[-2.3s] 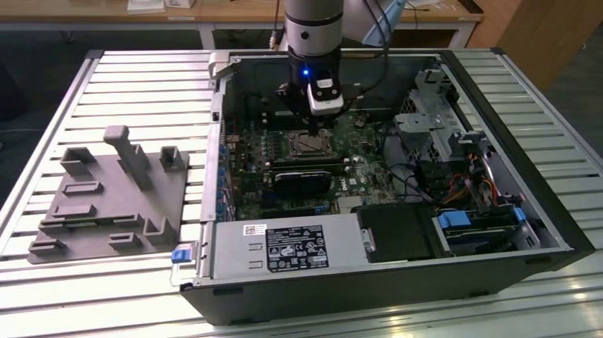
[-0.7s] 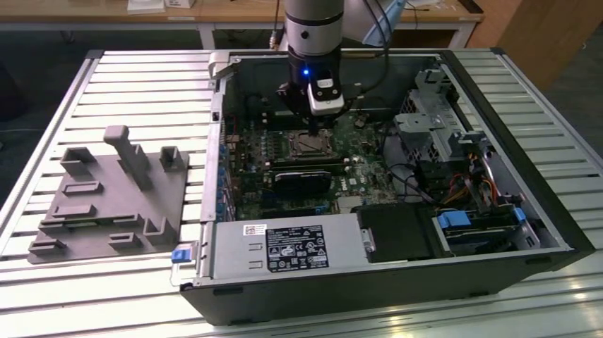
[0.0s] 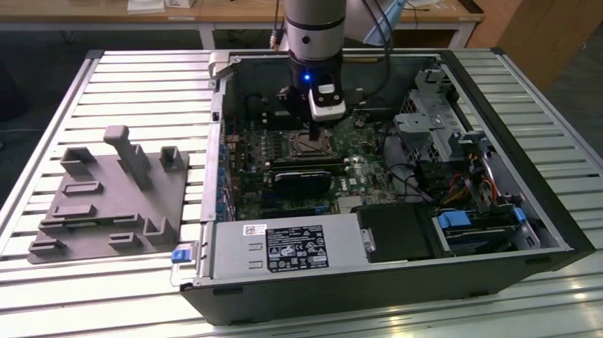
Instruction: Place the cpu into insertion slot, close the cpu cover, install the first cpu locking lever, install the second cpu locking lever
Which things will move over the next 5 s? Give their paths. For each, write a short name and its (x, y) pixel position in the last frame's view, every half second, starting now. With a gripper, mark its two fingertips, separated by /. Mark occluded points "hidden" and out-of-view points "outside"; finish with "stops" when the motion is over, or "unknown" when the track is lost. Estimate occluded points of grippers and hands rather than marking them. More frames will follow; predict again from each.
gripper: (315, 143)/(315, 143) (316, 146)/(316, 146) (316, 149)/(316, 149) (315, 150)/(315, 150) (314, 152)/(313, 152) (312, 155)/(312, 155) (312, 156)/(312, 156) (312, 156)/(311, 156) (311, 156)/(311, 156) (308, 157)/(308, 157) (305, 159)/(305, 159)

